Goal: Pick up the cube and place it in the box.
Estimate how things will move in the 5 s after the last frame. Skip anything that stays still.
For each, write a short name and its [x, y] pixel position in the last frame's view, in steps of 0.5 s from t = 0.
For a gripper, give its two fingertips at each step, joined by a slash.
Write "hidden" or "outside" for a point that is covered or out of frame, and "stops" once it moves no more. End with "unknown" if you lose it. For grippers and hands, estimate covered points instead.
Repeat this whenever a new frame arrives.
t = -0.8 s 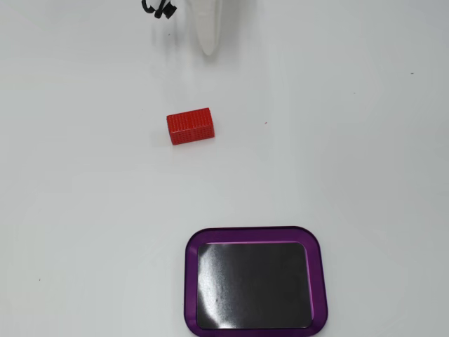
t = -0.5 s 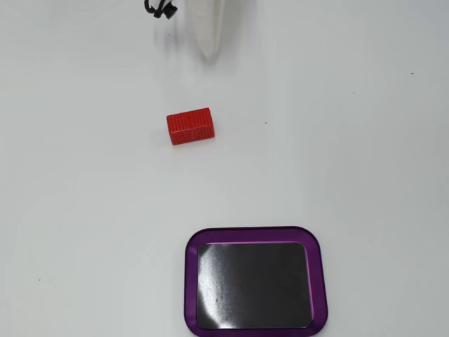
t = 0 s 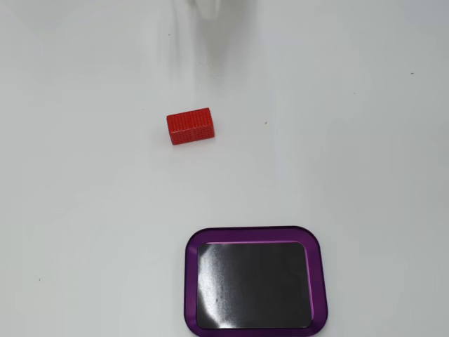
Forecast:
red block: [191, 126] [191, 126] [191, 126] [191, 126] [191, 126] [190, 118] [183, 97] [224, 58] [243, 152] [253, 260] [257, 272]
white robot gripper: [209, 17]/[209, 18] [208, 78]/[207, 64] [208, 139]/[205, 110] [196, 152]/[194, 119] [182, 154]/[180, 119] [205, 135]/[202, 113] [207, 111]/[203, 95] [260, 68]/[252, 59] [278, 165]/[270, 150] [282, 269]/[275, 246] [279, 224]/[274, 213]

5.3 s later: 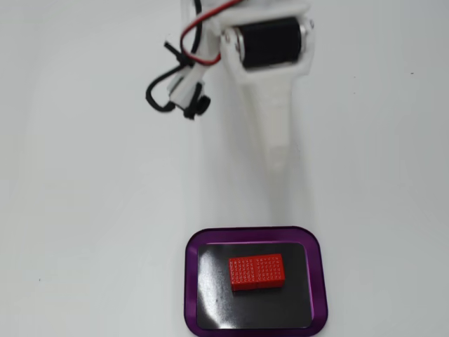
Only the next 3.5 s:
white robot gripper: [278, 168]/[276, 174] outside outside [221, 40]/[221, 38] [221, 46]/[221, 44] [222, 54]/[222, 51] stops

